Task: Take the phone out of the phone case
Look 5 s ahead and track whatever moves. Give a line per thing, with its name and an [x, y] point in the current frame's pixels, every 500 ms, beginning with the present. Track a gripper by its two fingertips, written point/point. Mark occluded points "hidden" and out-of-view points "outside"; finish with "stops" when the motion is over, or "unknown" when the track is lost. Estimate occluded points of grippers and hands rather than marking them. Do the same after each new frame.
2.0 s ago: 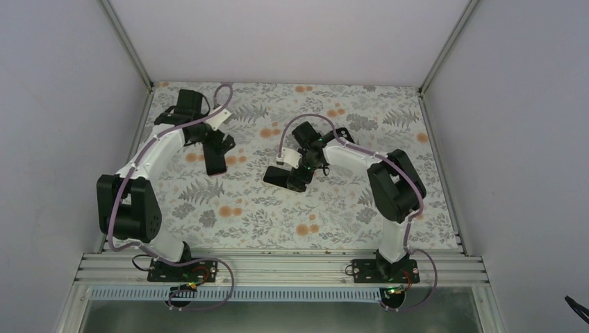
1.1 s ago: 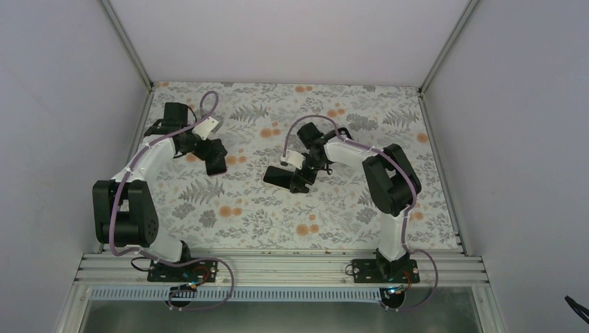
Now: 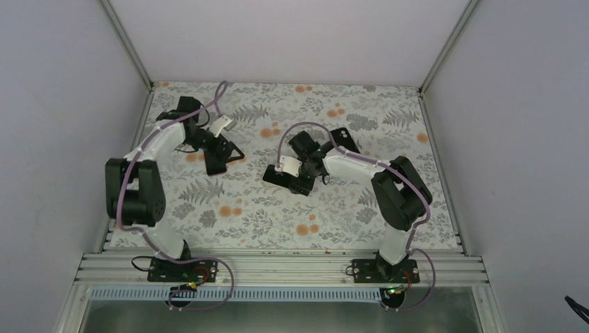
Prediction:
black phone: [284, 178] [282, 174] [281, 170] [278, 168] [276, 167] [280, 162] stops
beige phone case: [284, 178] [282, 174] [281, 170] [278, 168] [276, 167] [280, 162] stops
robot's left gripper: [230, 145]/[243, 157] [254, 161]/[263, 168] [262, 163]/[265, 166] [264, 163]/[265, 164] [265, 161]/[265, 162] [269, 158]/[269, 160] stops
robot's right gripper: [293, 191]/[299, 172] [283, 175]/[289, 155] [283, 176]/[289, 156] [283, 178]/[289, 158] [296, 165]/[305, 141] [307, 170]/[309, 153] [307, 175]/[309, 161] [307, 175]/[309, 161] [307, 170]/[309, 157] stops

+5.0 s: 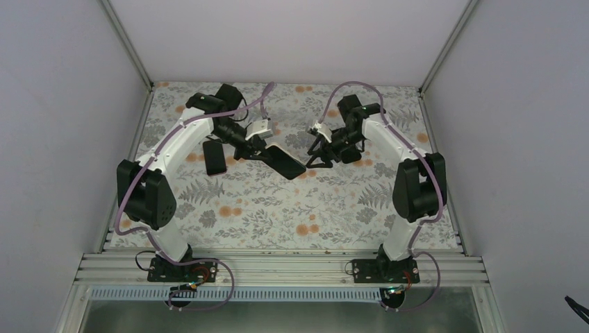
black phone: [283, 161] [277, 162] [270, 163] [265, 162] [275, 125] [284, 87] [294, 51] stops
beige phone case: [283, 161] [277, 162] [270, 163] [265, 162] [275, 125] [284, 87] [294, 51] stops
robot's left gripper: [272, 158]/[272, 160] [270, 160]/[270, 162] [266, 160]/[266, 162] [258, 154]/[259, 156] [263, 103]/[267, 134] [255, 61]/[277, 95] [277, 64]/[300, 90] [282, 67]/[304, 91] [280, 60]/[303, 82] stops
robot's right gripper: [308, 165]/[310, 153] [295, 171]/[298, 154] [282, 172]/[280, 156] [275, 169]/[275, 168] [290, 132]/[290, 131] [306, 55]/[307, 54] [301, 64]/[302, 64] stops

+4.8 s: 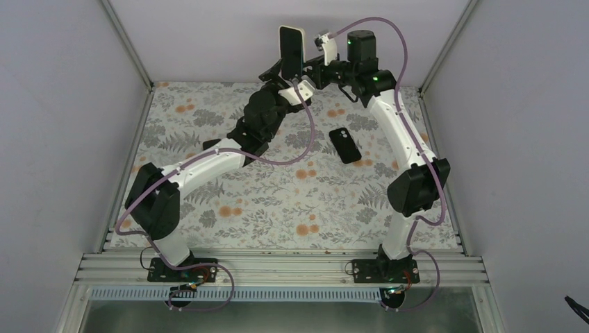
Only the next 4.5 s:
black phone: [292, 53] [292, 52] [295, 47] [294, 50] [295, 53] [288, 70] [259, 124] [261, 168] [270, 177] [270, 177]
beige phone case: [292, 53] [292, 52] [296, 47] [298, 51] [301, 54] [309, 69] [320, 122] [320, 144] stops
robot's left gripper: [283, 60]/[307, 83] [278, 58]/[303, 80] [271, 55]/[294, 69] [281, 73]/[292, 78] [291, 78]/[292, 78] [283, 78]/[284, 79] [248, 130]/[249, 131] [259, 172]/[258, 177] [281, 177]/[276, 205] [260, 115]/[271, 148]
robot's right gripper: [298, 68]/[300, 67] [298, 67]/[299, 66] [297, 64]/[298, 63] [292, 74]/[293, 74] [295, 77]/[296, 76] [319, 74]/[321, 73] [334, 130]/[335, 130] [329, 154]/[330, 153] [322, 167]/[340, 156] [339, 142]/[360, 119]

